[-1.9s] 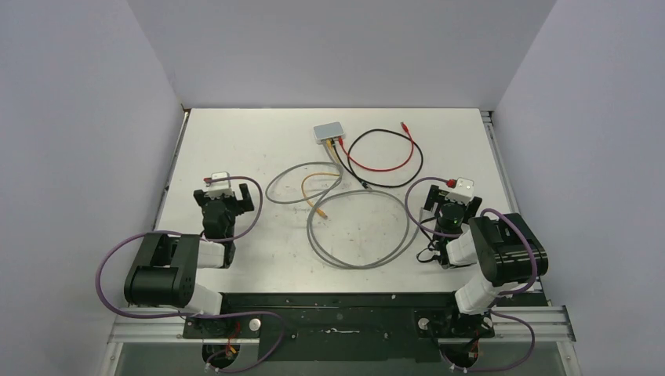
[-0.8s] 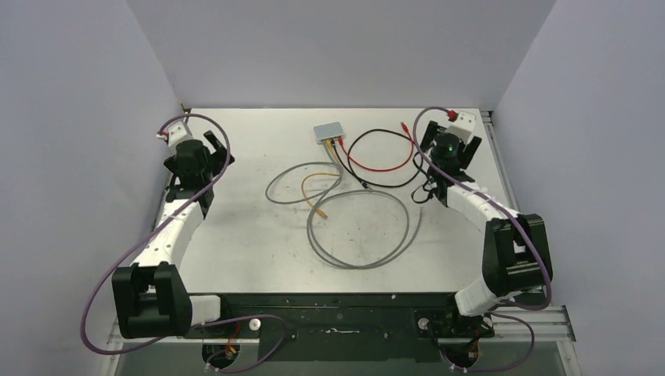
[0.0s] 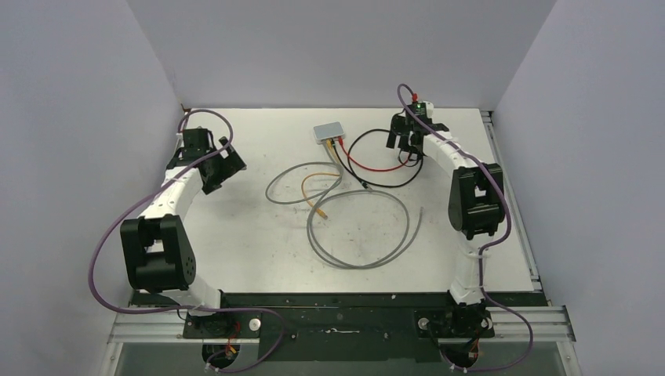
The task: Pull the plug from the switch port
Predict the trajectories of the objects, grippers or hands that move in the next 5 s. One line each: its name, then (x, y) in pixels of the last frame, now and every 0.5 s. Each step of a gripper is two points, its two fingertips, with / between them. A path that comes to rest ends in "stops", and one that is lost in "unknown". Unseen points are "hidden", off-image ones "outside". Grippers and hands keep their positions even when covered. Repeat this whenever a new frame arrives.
robot's left gripper: (220, 185)/(244, 168) (227, 183)/(250, 166) (236, 184)/(257, 166) (248, 174)/(267, 158) (296, 140)/(310, 127) (308, 144)/(316, 130) (314, 140)/(318, 132) (318, 152)/(322, 146) (316, 172)/(323, 162) (302, 163)/(315, 148) (300, 132)/(311, 121)
robot's right gripper: (392, 146)/(418, 152) (350, 133)/(372, 139) (333, 128)/(352, 138) (334, 126)/(349, 137) (335, 123)/(347, 134) (338, 125)/(348, 135) (337, 129)/(344, 136) (337, 135)/(341, 140) (330, 144)/(338, 150) (329, 141)/(344, 152) (331, 143)/(345, 154)

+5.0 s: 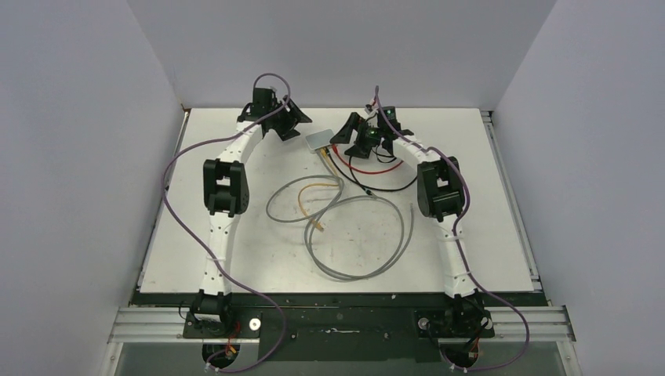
grey network switch: (320, 139) (320, 139) (326, 149) (324, 166) (324, 182) stops
red cable: (375, 159) (375, 159) (380, 162) (376, 166) (379, 180) (381, 186) stops
black cable: (376, 165) (376, 165) (379, 169) (381, 169) (383, 183) (384, 190) stops
yellow cable: (319, 189) (319, 189) (326, 196) (343, 205) (342, 227) (340, 237) stops
long grey cable: (343, 227) (343, 227) (344, 231) (356, 237) (359, 254) (359, 261) stops
robot's left gripper: (300, 133)/(310, 122) (309, 129)/(314, 116) (322, 141)/(325, 132) (321, 156)/(325, 148) (326, 182)/(331, 175) (300, 160)/(321, 149) (223, 134)/(251, 118) (229, 144)/(257, 130) (292, 161)/(321, 166) (300, 177)/(326, 187) (303, 184)/(326, 196)
robot's right gripper: (331, 143)/(345, 154) (331, 142)/(343, 155) (332, 142)/(343, 155) (333, 156)/(341, 165) (330, 182)/(341, 188) (328, 182)/(344, 189) (345, 164)/(368, 165) (362, 154)/(388, 155) (380, 156)/(403, 163) (366, 172)/(388, 177) (366, 171)/(387, 175)

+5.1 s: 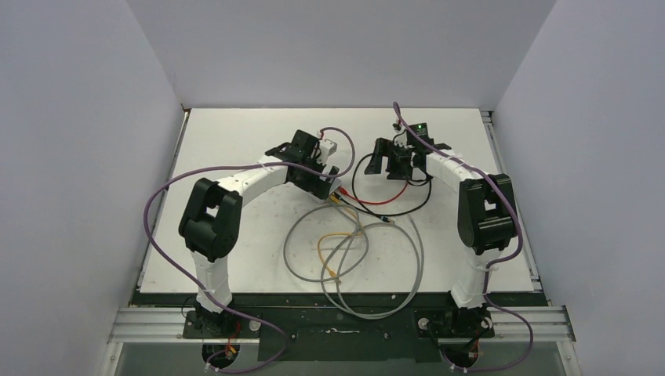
grey network switch: (324, 187) (324, 187) (326, 185) (328, 184) (328, 183) (326, 183) (323, 184) (309, 187) (308, 186) (308, 187) (317, 190)
red cable: (381, 186) (381, 186) (381, 186) (382, 185) (383, 185) (381, 184) (379, 184) (365, 181) (364, 181) (364, 181) (372, 186)
black cable: (384, 190) (384, 190) (384, 190) (384, 190) (384, 189) (381, 189) (378, 189) (365, 188) (364, 188) (364, 189) (373, 195)
robot's left gripper: (304, 184)/(327, 196) (306, 185)/(327, 200) (308, 187)/(327, 201) (310, 187)/(326, 200) (312, 186)/(323, 195) (308, 178)/(327, 190) (293, 180)/(313, 176) (287, 185)/(307, 184) (291, 183)/(309, 180) (302, 184)/(317, 177) (312, 183)/(321, 170)
robot's right gripper: (366, 172)/(387, 177) (365, 171)/(387, 176) (365, 171)/(386, 176) (362, 171)/(383, 176) (353, 166)/(372, 174) (342, 163)/(361, 171) (327, 169)/(345, 176) (313, 182)/(330, 182) (320, 185)/(335, 190) stops

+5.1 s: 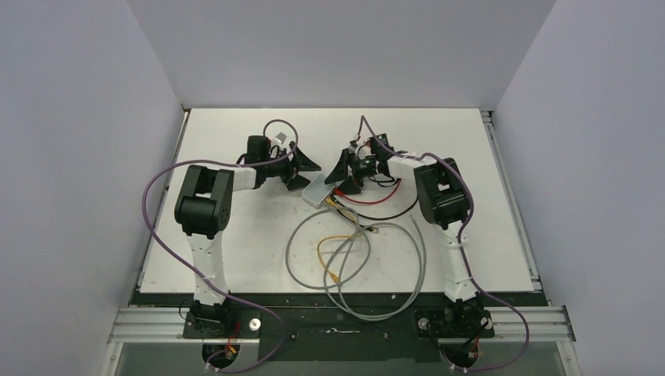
grey network switch: (318, 190) (316, 191) (317, 191) (317, 182) (316, 183) (315, 184) (315, 183) (312, 179) (305, 169) stops
red cable: (373, 187) (371, 186) (371, 185) (374, 180) (373, 180) (372, 180) (369, 180) (364, 176) (353, 163) stops
black cable: (374, 196) (371, 195) (372, 195) (374, 191) (373, 191) (373, 190) (373, 190) (370, 187) (363, 180) (358, 173) (359, 174)
yellow cable: (337, 239) (337, 239) (339, 240) (342, 240) (342, 241) (342, 241) (343, 241) (340, 239) (339, 231) (345, 221) (351, 219)
long grey cable: (359, 263) (359, 263) (360, 264) (362, 265) (362, 265) (362, 266) (363, 266) (362, 266) (363, 262) (368, 257) (374, 258)
robot's left gripper: (313, 182)/(321, 168) (316, 184)/(326, 171) (294, 182)/(309, 172) (297, 183)/(310, 174) (310, 182)/(316, 177) (318, 184)/(323, 179) (323, 183)/(325, 180) (320, 182)/(322, 180) (311, 164)/(314, 162) (311, 160)/(313, 157) (314, 165)/(315, 162)
robot's right gripper: (325, 183)/(332, 193) (328, 188)/(331, 192) (329, 188)/(332, 191) (329, 180)/(332, 181) (328, 181)/(330, 183) (326, 180)/(329, 182) (325, 179)/(329, 182) (328, 162)/(340, 167) (335, 157)/(348, 162) (334, 155)/(347, 160) (331, 154)/(342, 161)

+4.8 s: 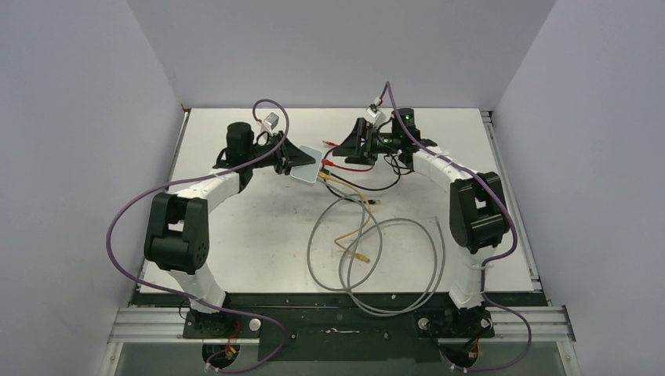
grey network switch: (306, 164) (306, 165) (306, 165) (306, 165) (306, 165) (306, 165) (306, 165) (305, 167) (305, 169) (296, 165) (292, 163)
robot's left gripper: (313, 163)/(315, 160) (314, 165)/(315, 161) (314, 164)/(315, 160) (314, 164)/(315, 160) (314, 164)/(315, 160) (314, 164)/(315, 160) (314, 164)/(314, 161) (313, 165)/(314, 162) (312, 167)/(313, 164) (306, 167)/(307, 163) (300, 162)/(301, 158)
robot's right gripper: (333, 154)/(345, 160) (323, 152)/(331, 160) (323, 152)/(327, 159) (323, 158)/(326, 164) (324, 159)/(325, 161) (323, 159)/(324, 162) (323, 160)/(324, 162) (323, 162)/(324, 164) (323, 165)/(324, 166) (324, 170)/(325, 171) (326, 171)/(328, 172)

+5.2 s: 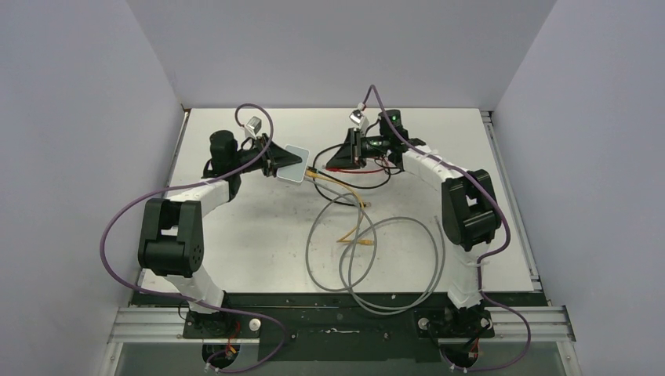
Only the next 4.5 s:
grey network switch: (292, 163) (295, 168) (299, 173) (301, 179) (301, 178) (302, 179) (305, 180) stops
red cable: (362, 163) (372, 149) (372, 138) (389, 134) (412, 145) (416, 143) (428, 143) (432, 153) (434, 157) (435, 159)
black cable: (348, 173) (350, 175) (352, 178) (354, 180) (354, 180) (355, 180) (357, 181) stops
yellow cable: (347, 210) (349, 213) (351, 217) (354, 221) stops
robot's left gripper: (300, 162)/(301, 159) (303, 167)/(304, 164) (307, 173)/(308, 169) (309, 179)/(310, 175) (309, 177)/(310, 173) (311, 178)/(311, 175) (314, 180)/(315, 176) stops
robot's right gripper: (328, 165)/(329, 166) (336, 138)/(336, 139) (341, 121)/(342, 122) (355, 121)/(357, 122) (381, 137)/(383, 138) (387, 134)/(389, 135) (405, 131)/(407, 132) (404, 144)/(406, 145) (405, 142)/(413, 146) (405, 128)/(424, 137)

